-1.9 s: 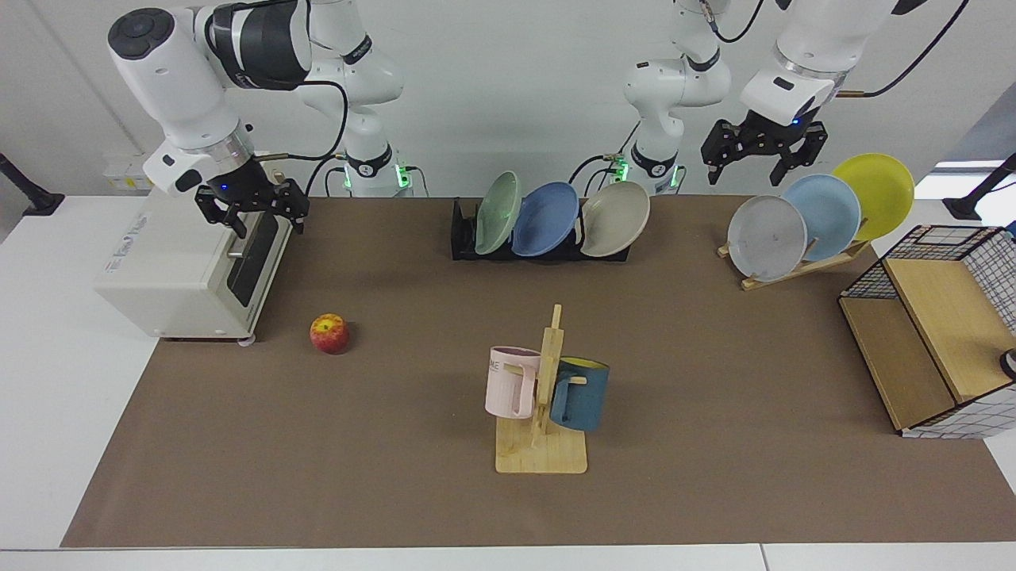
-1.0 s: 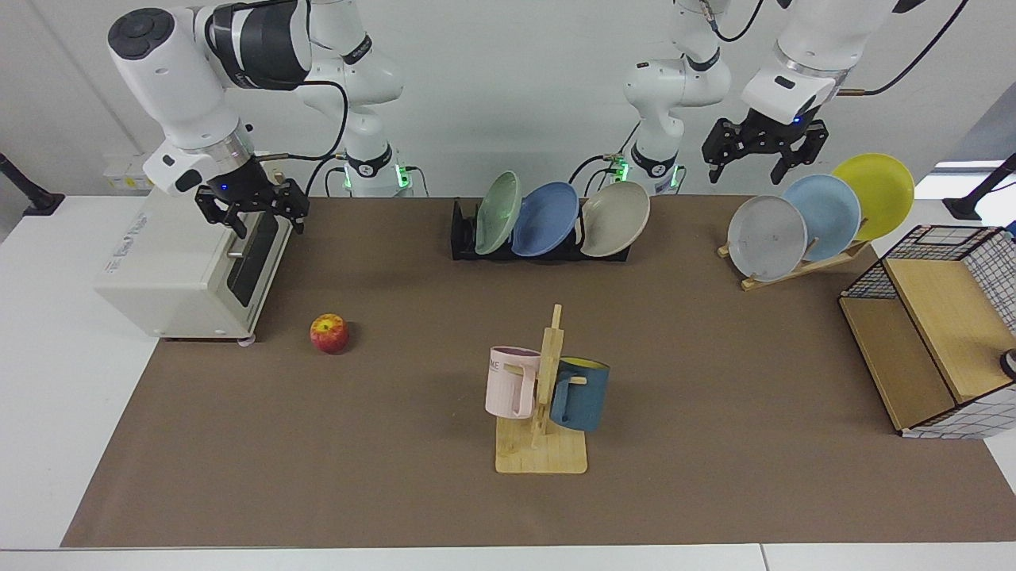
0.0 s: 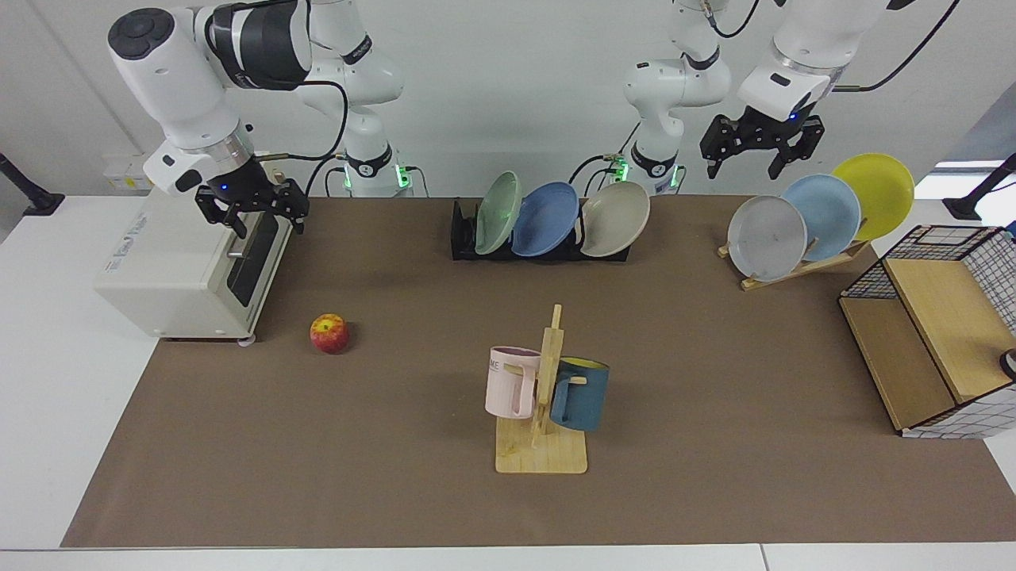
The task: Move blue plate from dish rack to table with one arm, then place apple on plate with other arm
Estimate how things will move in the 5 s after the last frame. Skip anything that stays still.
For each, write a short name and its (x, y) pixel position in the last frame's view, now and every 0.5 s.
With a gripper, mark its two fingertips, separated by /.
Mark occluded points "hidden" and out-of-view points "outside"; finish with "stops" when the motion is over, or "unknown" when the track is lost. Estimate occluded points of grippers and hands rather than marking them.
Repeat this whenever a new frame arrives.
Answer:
blue plate: (544, 219) (544, 219) (544, 219) (544, 219) (544, 219) (548, 216) (577, 208) (582, 255) (566, 293) (533, 306) (522, 312)
robot's left gripper: (712, 176)/(769, 176) (663, 178)/(716, 182) (587, 197)/(630, 206) (550, 214)/(587, 223) (558, 221)/(577, 226) (563, 217)/(569, 218) (599, 207)/(606, 208) (611, 255)/(617, 256) (594, 296)/(599, 297) (558, 307)/(564, 309) (547, 300)/(577, 311)
robot's right gripper: (247, 236)/(300, 232) (247, 236)/(300, 232) (247, 236)/(300, 232) (247, 236)/(300, 232) (247, 236)/(300, 232) (247, 236)/(300, 232) (247, 236)/(300, 232) (246, 236)/(299, 232) (241, 269)/(295, 266) (287, 326)/(336, 321) (306, 349)/(351, 345)

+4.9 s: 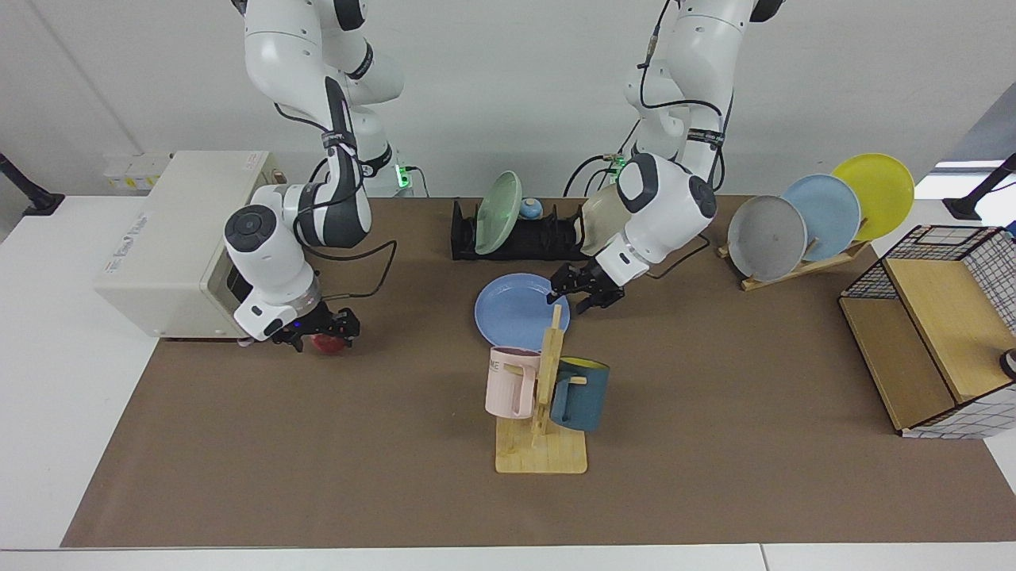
red apple: (329, 333) (329, 333) (329, 333) (331, 334) (365, 324) (449, 298) (527, 284) (526, 295) stops
robot's left gripper: (548, 302)/(575, 311) (586, 263)/(628, 274) (679, 196)/(733, 199) (710, 198)/(767, 198) (715, 190)/(774, 190) (716, 189)/(774, 189) (722, 186)/(780, 186) stops
robot's right gripper: (303, 349)/(349, 344) (311, 345)/(355, 341) (308, 342)/(351, 336) (318, 343)/(349, 338) (339, 336)/(372, 330) (432, 310)/(466, 302) (515, 292)/(545, 284) (512, 307)/(541, 299) (508, 309)/(537, 301) (505, 309)/(540, 299) (492, 310)/(533, 300)

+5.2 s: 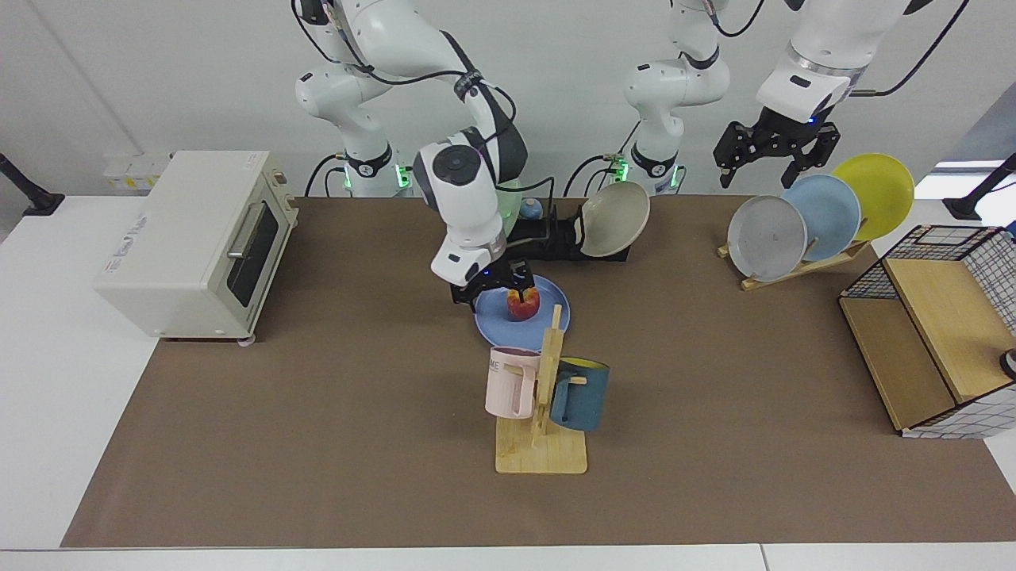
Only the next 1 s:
robot's right gripper: (470, 310)/(514, 300) (364, 291)/(414, 283) (252, 257)/(306, 250)

